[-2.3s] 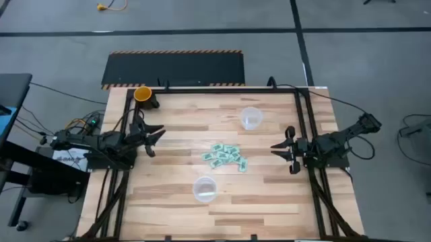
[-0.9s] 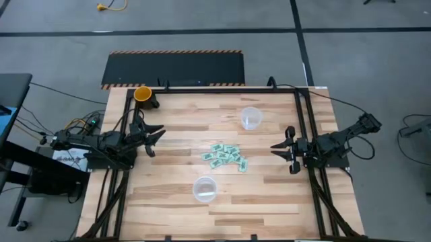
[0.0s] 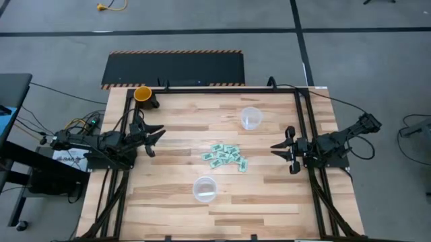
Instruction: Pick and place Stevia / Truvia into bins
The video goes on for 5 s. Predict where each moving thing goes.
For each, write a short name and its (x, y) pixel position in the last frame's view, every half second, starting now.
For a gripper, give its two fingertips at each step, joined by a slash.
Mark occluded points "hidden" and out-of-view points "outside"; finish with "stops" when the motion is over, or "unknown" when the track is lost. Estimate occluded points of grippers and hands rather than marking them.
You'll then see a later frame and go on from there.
robot's right gripper: (271, 152)/(271, 148) (271, 152)/(271, 148) (271, 152)/(271, 148) (275, 146)/(274, 143) (284, 132)/(282, 130) (258, 143)/(257, 141) (241, 164)/(241, 162) (244, 170)/(245, 167) (246, 176)/(247, 170) (246, 177)/(249, 169) (244, 170)/(248, 162)

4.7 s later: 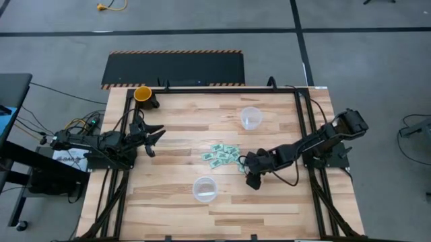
robot's right gripper: (246, 176)/(249, 168) (244, 169)/(247, 161) (241, 168)/(244, 160) (242, 166)/(243, 161) (242, 164)/(242, 164) (245, 166)/(245, 165) (237, 170)/(239, 164) (236, 170)/(240, 162) (238, 169)/(240, 164) (239, 168)/(240, 166) (241, 168)/(242, 168)

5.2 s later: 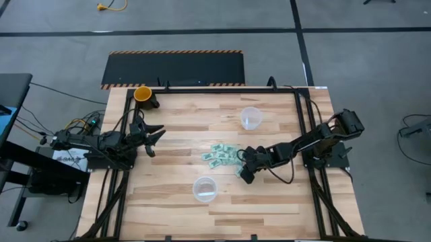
green sweetener packet: (240, 160) (240, 160) (243, 160) (243, 161) (240, 165) (238, 169) stops
robot's right gripper: (244, 168)/(244, 168) (246, 166)/(246, 166) (249, 164)/(249, 164) (248, 167)/(248, 167) (247, 168)/(248, 167) (247, 173)/(249, 170) (247, 177)/(248, 174) (245, 180)/(248, 173) (243, 176)/(247, 169) (246, 174)/(246, 173) (240, 174)/(240, 174)

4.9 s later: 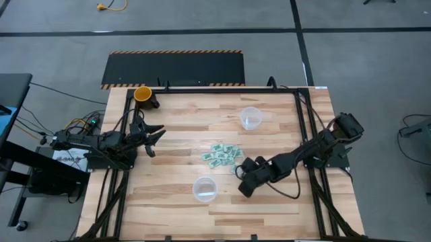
robot's right gripper: (242, 178)/(242, 178) (251, 134)/(251, 134) (253, 120)/(253, 120) (254, 117)/(257, 114) (248, 153)/(250, 148) (235, 162)/(238, 157) (233, 174)/(238, 166) (238, 174)/(241, 169) (244, 166)/(244, 166) (252, 125)/(252, 124) (250, 116)/(251, 115)

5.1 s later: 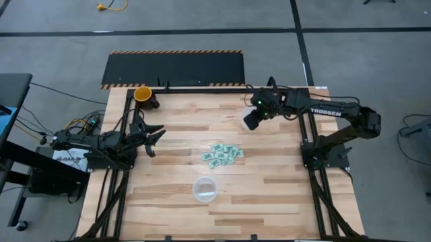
green sweetener packet: (237, 153) (237, 153) (237, 153) hidden hidden (240, 149) (238, 156) (234, 162) stops
green sweetener packet: (234, 151) (234, 151) (234, 151) hidden hidden (238, 147) (236, 150) (237, 141) (244, 124) (245, 120) (246, 120)
robot's right gripper: (250, 116)/(252, 114) (245, 134)/(247, 129) (243, 156)/(244, 151) (241, 156)/(241, 151) (248, 158)/(248, 158) (250, 155)/(250, 155) (237, 156)/(237, 156) (234, 140)/(234, 140) (252, 122)/(252, 122) stops

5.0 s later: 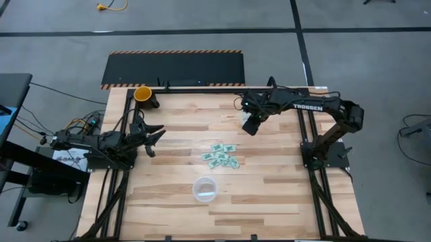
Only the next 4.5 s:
robot's right gripper: (250, 123)/(252, 120) (239, 147)/(241, 141) (235, 166)/(235, 160) (236, 166)/(236, 160) (236, 166)/(236, 161) (236, 166)/(236, 161) (237, 162)/(237, 160) (235, 164)/(235, 161) (234, 167)/(234, 159) (235, 168)/(236, 161)

